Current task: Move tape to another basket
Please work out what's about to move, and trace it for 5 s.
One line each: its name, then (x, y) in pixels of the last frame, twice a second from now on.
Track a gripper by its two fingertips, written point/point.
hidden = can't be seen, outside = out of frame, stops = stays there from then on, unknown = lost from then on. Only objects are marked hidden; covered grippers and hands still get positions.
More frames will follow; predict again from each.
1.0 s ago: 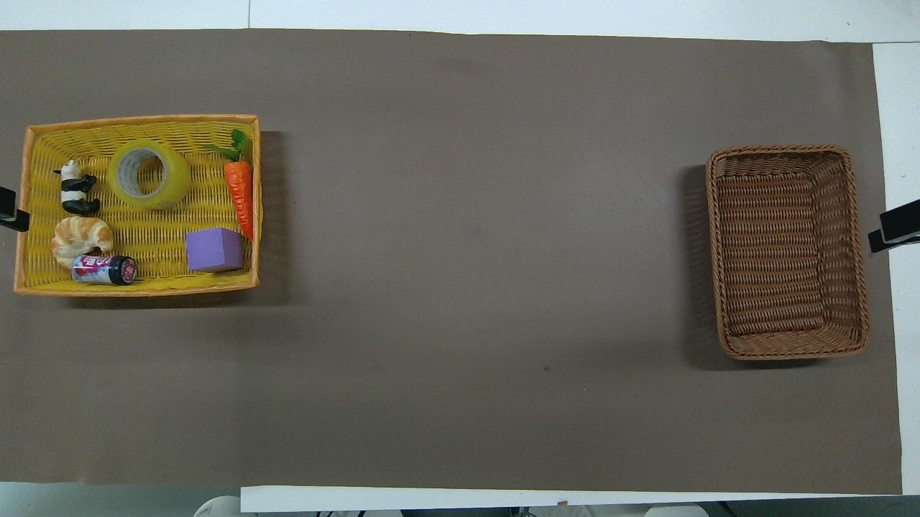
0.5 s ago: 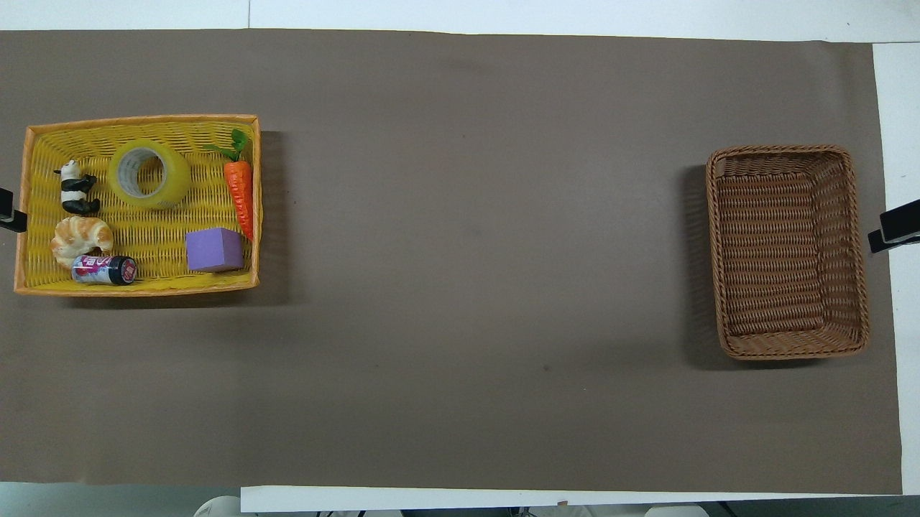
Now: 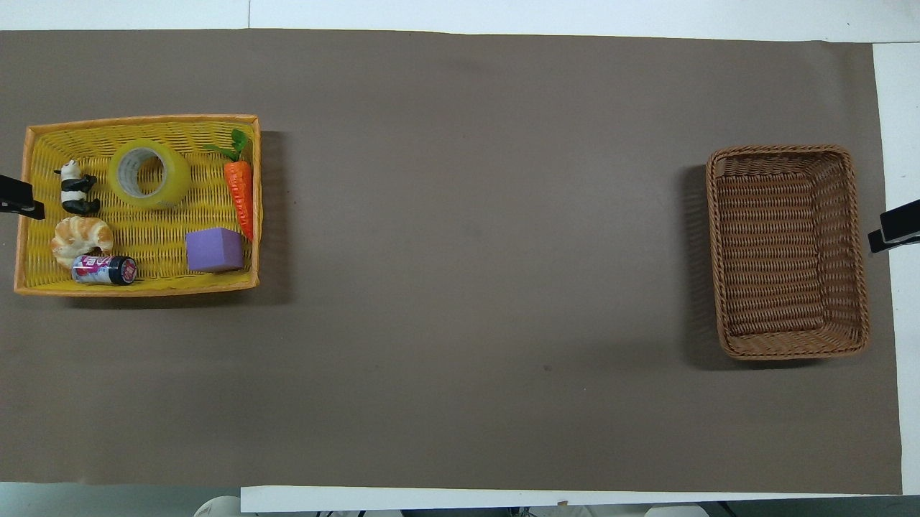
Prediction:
yellow tape roll: (149, 174) (149, 174) (149, 174) (149, 174) (149, 175) (147, 173) (165, 149) (321, 186) (356, 214) (367, 213) (367, 212)
robot's left gripper: (35, 210)/outside (108, 194)/(58, 204) (127, 186)/(84, 193) (131, 181)/(96, 187) (141, 183)/(111, 188) (132, 184)/(121, 186) (164, 157)/(152, 162) (309, 206)/(297, 210) (342, 226)/(330, 230) stops
robot's right gripper: outside/(876, 243) outside/(876, 243) outside/(876, 243) outside/(876, 243) outside/(876, 243) outside/(876, 243) outside/(876, 243) outside/(876, 243) (838, 216)/(780, 222) (603, 190)/(578, 171) (481, 198)/(461, 172)

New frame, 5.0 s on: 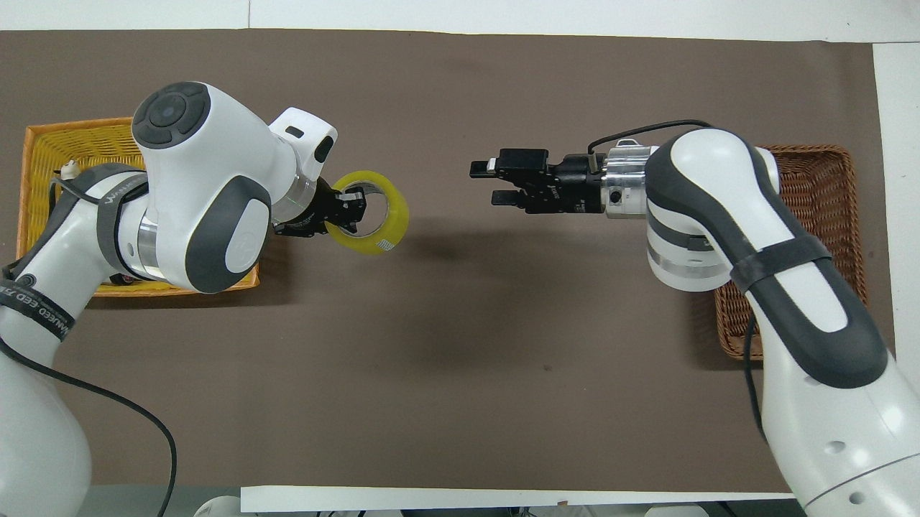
yellow tape roll: (367, 213) (368, 211) (372, 211) (375, 210) (377, 209) (397, 198) (539, 162) (733, 179) (767, 231) (772, 252) (775, 257)
robot's left gripper: (349, 226)/(338, 229) (351, 224)/(339, 228) (354, 224)/(342, 228) (356, 225)/(345, 229) (368, 227)/(346, 235) (343, 199)/(284, 222) (153, 157)/(90, 191) (16, 161)/outside outside outside outside
robot's right gripper: (489, 197)/(469, 171) (426, 221)/(402, 194) (411, 230)/(387, 203) (402, 224)/(386, 209) (403, 224)/(388, 209) (409, 220)/(394, 205) (567, 174)/(556, 162) (773, 202)/(769, 190) (809, 248)/(805, 242) (793, 266)/(787, 262) (803, 265)/(793, 262)

